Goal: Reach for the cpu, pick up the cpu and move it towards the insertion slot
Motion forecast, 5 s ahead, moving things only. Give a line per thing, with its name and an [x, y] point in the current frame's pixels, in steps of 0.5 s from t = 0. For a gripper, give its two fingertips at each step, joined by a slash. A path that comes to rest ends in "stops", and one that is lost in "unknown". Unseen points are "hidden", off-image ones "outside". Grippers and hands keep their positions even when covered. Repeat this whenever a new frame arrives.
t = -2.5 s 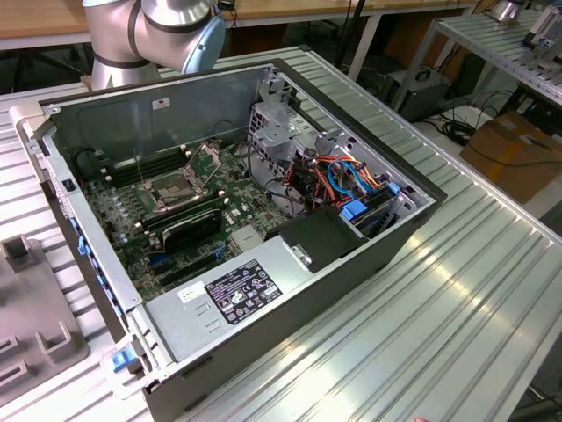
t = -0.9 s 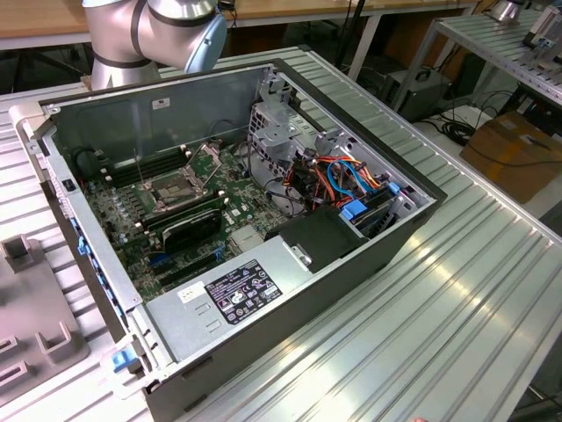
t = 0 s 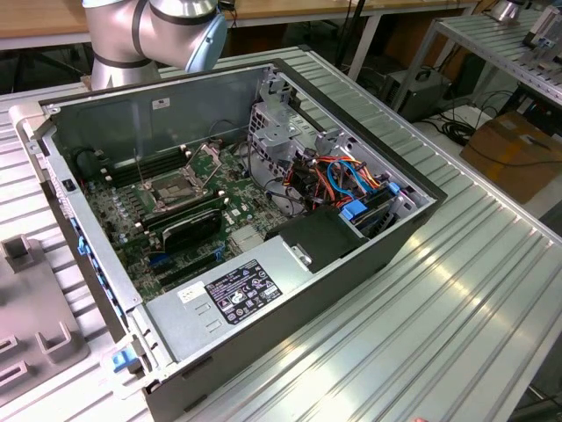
square silver CPU chip: hidden hidden hidden hidden [6, 190] [21, 184] [37, 179] [52, 173] [68, 166] [83, 159] [97, 153]
black two-finger gripper: outside outside outside outside [3, 207]/[20, 187] [11, 200]/[40, 181] [19, 194]/[59, 175] [28, 187]/[79, 169] [41, 180]/[96, 163] [59, 172]/[111, 156] [74, 165]/[124, 150]

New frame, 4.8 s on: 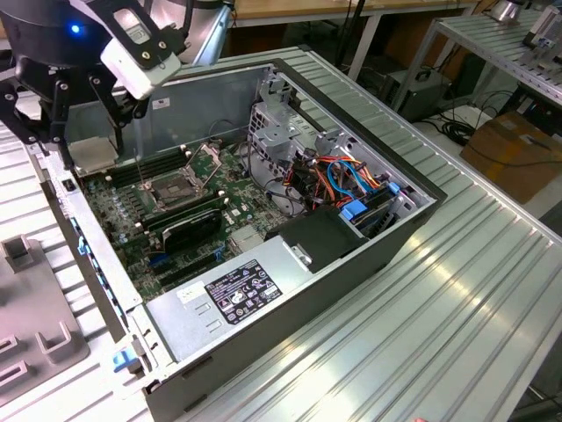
square silver CPU chip: [93, 155] [104, 149] [115, 144] [126, 138] [137, 133] [139, 131] [140, 130] [141, 128] [142, 127] [146, 124] [152, 120]
black two-finger gripper: [69, 168]/[120, 152] [81, 162]/[130, 147] [93, 156]/[140, 142] [104, 149]/[149, 136] [116, 143]/[159, 131] [118, 142]/[161, 130] [119, 140]/[162, 129] [120, 138]/[162, 127] [122, 137]/[163, 126] [126, 134]/[166, 124] [133, 130]/[172, 120]

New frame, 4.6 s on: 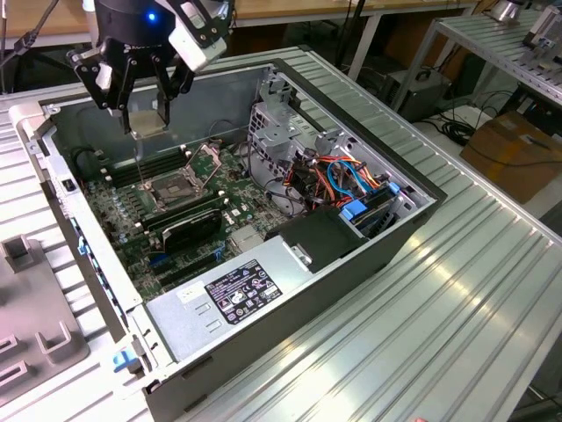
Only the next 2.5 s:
square silver CPU chip: [148, 123] [154, 120] [159, 117] [162, 114] stops
black two-finger gripper: [127, 133]/[168, 123] [134, 129]/[173, 120] [141, 126]/[178, 117] [145, 123]/[181, 114] stops

